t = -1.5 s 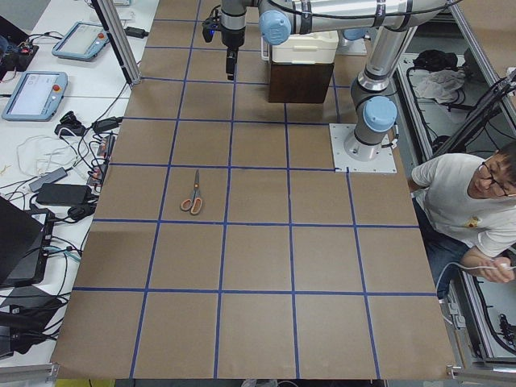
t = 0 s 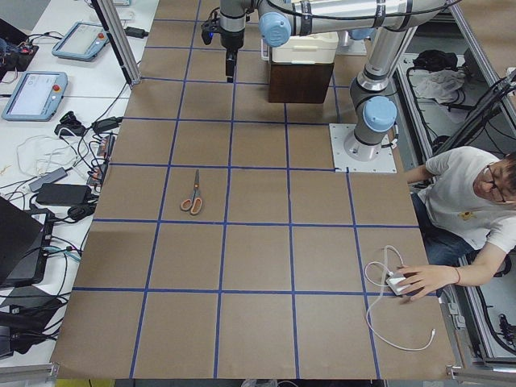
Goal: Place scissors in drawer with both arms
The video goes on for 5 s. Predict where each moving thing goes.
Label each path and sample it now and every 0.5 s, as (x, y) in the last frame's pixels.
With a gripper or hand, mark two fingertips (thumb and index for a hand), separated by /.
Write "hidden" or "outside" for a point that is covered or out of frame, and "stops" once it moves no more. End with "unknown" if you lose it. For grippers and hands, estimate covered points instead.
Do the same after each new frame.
hand on the left: (390, 181)/(384, 185) (390, 170)/(383, 173) (389, 159)/(383, 161) (391, 164)/(385, 165) outside outside outside outside outside outside outside
hand on the right: (406, 270)/(397, 271) (410, 270)/(402, 273) (415, 269)/(408, 274) (415, 262)/(408, 267) (416, 267)/(410, 273) (418, 273)/(411, 278) (502, 346)/(497, 354) (502, 322)/(500, 331) (492, 286)/(492, 294) (481, 249)/(484, 257) outside
robot's left gripper: (231, 83)/(233, 67) (230, 84)/(232, 68) (232, 90)/(234, 74) (229, 99)/(235, 82) (221, 119)/(235, 104) (209, 143)/(230, 133) (195, 161)/(219, 160) (188, 179)/(212, 182) (188, 187)/(210, 190) (185, 192)/(207, 195) (188, 194)/(204, 196)
robot's right gripper: (246, 23)/(234, 14) (249, 30)/(235, 23) (252, 33)/(236, 27) (258, 35)/(240, 34) (261, 39)/(242, 40) (263, 44)/(244, 48) (264, 45)/(246, 49) (263, 46)/(245, 51) stops

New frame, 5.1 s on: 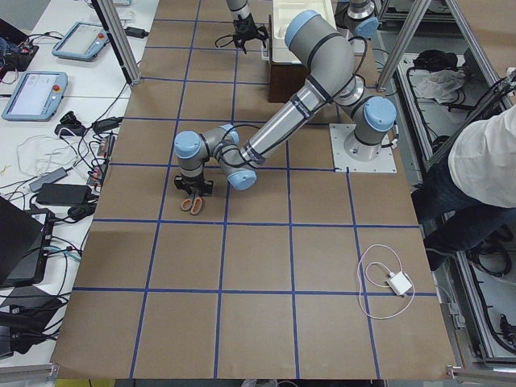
orange-handled scissors: (193, 197) (193, 188) (193, 179) (200, 166) (210, 154) (213, 148) stops
wooden drawer with white handle: (289, 56) (289, 56) (289, 56) (289, 56) (288, 56) (285, 56) (281, 56) (277, 56) (273, 56) (269, 56) (264, 56)
robot's left gripper: (189, 194)/(204, 196) (190, 191)/(197, 192) (189, 179)/(196, 180) (200, 160)/(208, 160) (211, 148)/(218, 148) (212, 143)/(220, 143) stops
robot's right gripper: (264, 49)/(246, 55) (263, 50)/(245, 55) (261, 51)/(243, 56) (260, 52)/(243, 57) (259, 53)/(241, 57) (257, 54)/(238, 58) (253, 55)/(235, 59) (249, 56)/(231, 58) (244, 54)/(225, 56) (239, 55)/(221, 56) (234, 57)/(216, 58)

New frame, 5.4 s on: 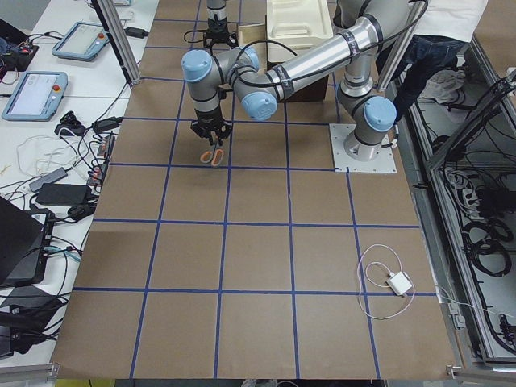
orange-handled scissors: (214, 149) (214, 149) (214, 149) (214, 149) (213, 146) (213, 143) (213, 136) (215, 121) (222, 97) (230, 73) (237, 54)
wooden drawer with white handle: (260, 56) (258, 56) (255, 56) (253, 56) stops
robot's left gripper: (213, 144)/(221, 144) (213, 144)/(221, 144) (213, 145)/(221, 145) (213, 145)/(221, 145) (213, 145)/(221, 145) (213, 142)/(221, 142) (211, 135)/(219, 135) (210, 117)/(218, 116) (213, 89)/(220, 89) (223, 66)/(230, 66) (236, 51)/(242, 51)
robot's right gripper: (231, 58)/(213, 58) (228, 58)/(210, 58) (225, 57)/(206, 56) (221, 56)/(203, 54) (218, 56)/(199, 54) (217, 56)/(198, 53) (217, 39)/(198, 36) (226, 12)/(207, 8) outside outside outside

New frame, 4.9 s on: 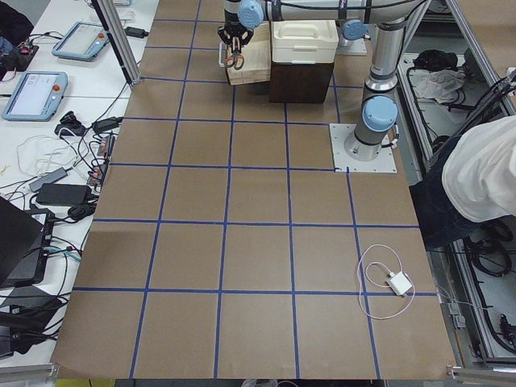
orange-handled scissors: (235, 55) (243, 53) (248, 53) (250, 55) (251, 58) stops
robot's left gripper: (232, 54)/(239, 54) (243, 47)/(250, 47) (246, 51)/(252, 51) (249, 54)/(255, 54) (248, 54)/(258, 53) (235, 44)/(250, 41) (220, 54)/(232, 44) (217, 73)/(222, 57) (220, 80)/(222, 64) (223, 73)/(224, 56) (228, 73)/(228, 56)

